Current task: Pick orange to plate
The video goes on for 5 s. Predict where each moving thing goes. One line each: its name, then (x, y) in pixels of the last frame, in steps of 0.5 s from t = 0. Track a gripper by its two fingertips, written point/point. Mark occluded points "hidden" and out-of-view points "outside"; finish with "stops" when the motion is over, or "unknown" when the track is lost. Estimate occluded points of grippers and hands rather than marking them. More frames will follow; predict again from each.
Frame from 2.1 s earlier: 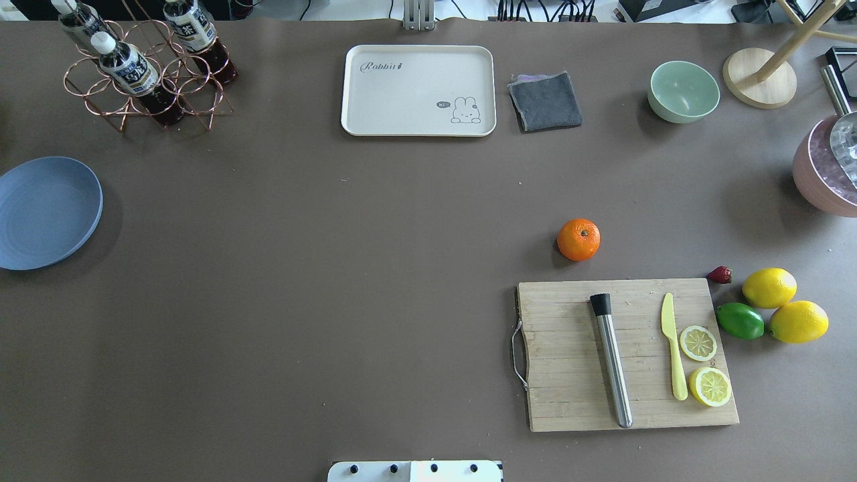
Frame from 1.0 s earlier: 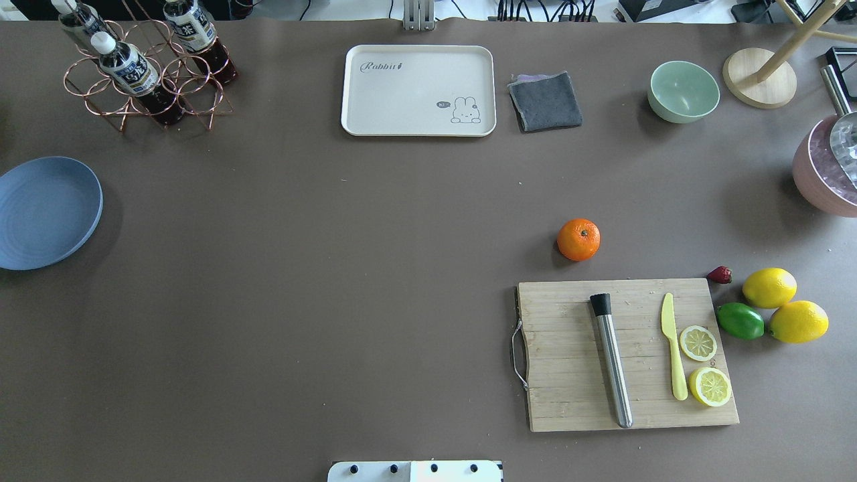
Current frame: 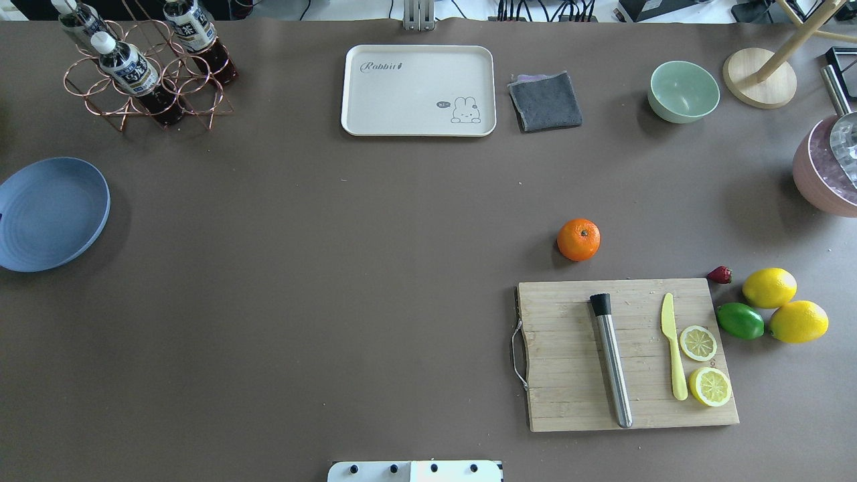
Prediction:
blue plate: (47, 214) (117, 196) (212, 202) (354, 252) (417, 281) stops
orange: (578, 240) (578, 240) (578, 240) (578, 240) (578, 240) (578, 240) (578, 240) (578, 240) (578, 240) (555, 225) (461, 233)
robot's left gripper: outside (22, 199)/(24, 198) (151, 211)/(153, 210) (302, 268)/(304, 267) (355, 299)/(358, 298) (358, 300)/(360, 299) (357, 299)/(361, 298) (346, 303)/(369, 293) (338, 300)/(376, 284) (330, 281)/(371, 264) (268, 241)/(311, 227)
robot's right gripper: outside outside (787, 192)/(833, 185) (652, 192)/(701, 190) (585, 217)/(635, 215) (564, 232)/(612, 229) (560, 242)/(607, 236) (556, 240)/(602, 232) (557, 239)/(600, 231) (538, 222)/(574, 218) (440, 226)/(480, 227)

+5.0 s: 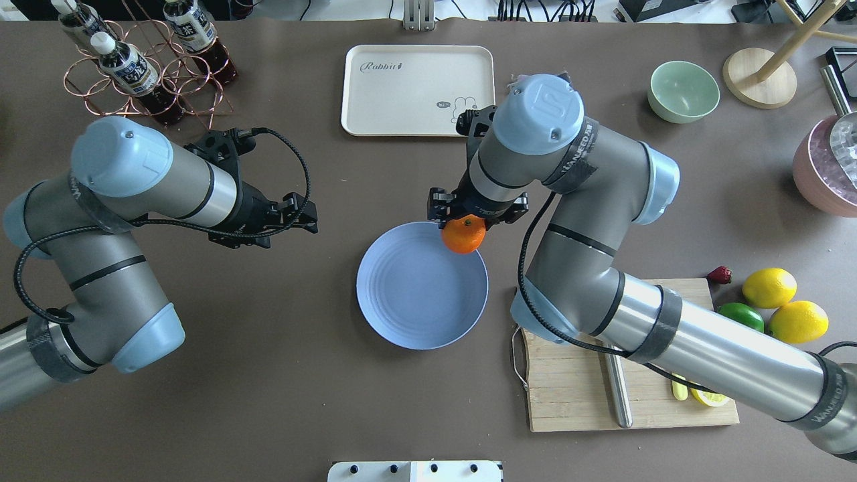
orange: (463, 232) (423, 262) (418, 274) stops
robot's left gripper: (271, 243)/(314, 229) (231, 227)/(276, 215) (228, 227)/(274, 215) (223, 222)/(270, 209) (156, 204)/(204, 195) outside/(39, 217) outside outside outside outside outside
robot's right gripper: (445, 224)/(484, 225) (401, 256)/(439, 258) (399, 268)/(437, 269) (399, 271)/(449, 272) (498, 236)/(548, 237) (676, 201)/(725, 192) (828, 221)/outside outside outside stops

